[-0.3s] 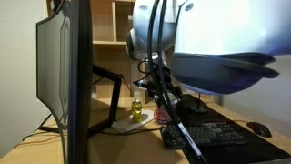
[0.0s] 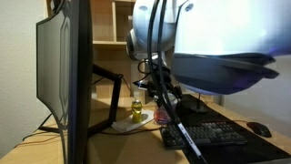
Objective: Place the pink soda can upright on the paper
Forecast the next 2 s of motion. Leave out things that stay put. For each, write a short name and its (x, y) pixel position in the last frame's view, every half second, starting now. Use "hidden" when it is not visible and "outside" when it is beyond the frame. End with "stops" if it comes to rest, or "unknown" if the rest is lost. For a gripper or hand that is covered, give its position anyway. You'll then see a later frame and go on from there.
pink soda can: (165, 110) (165, 109) (165, 109) (153, 117) (136, 128)

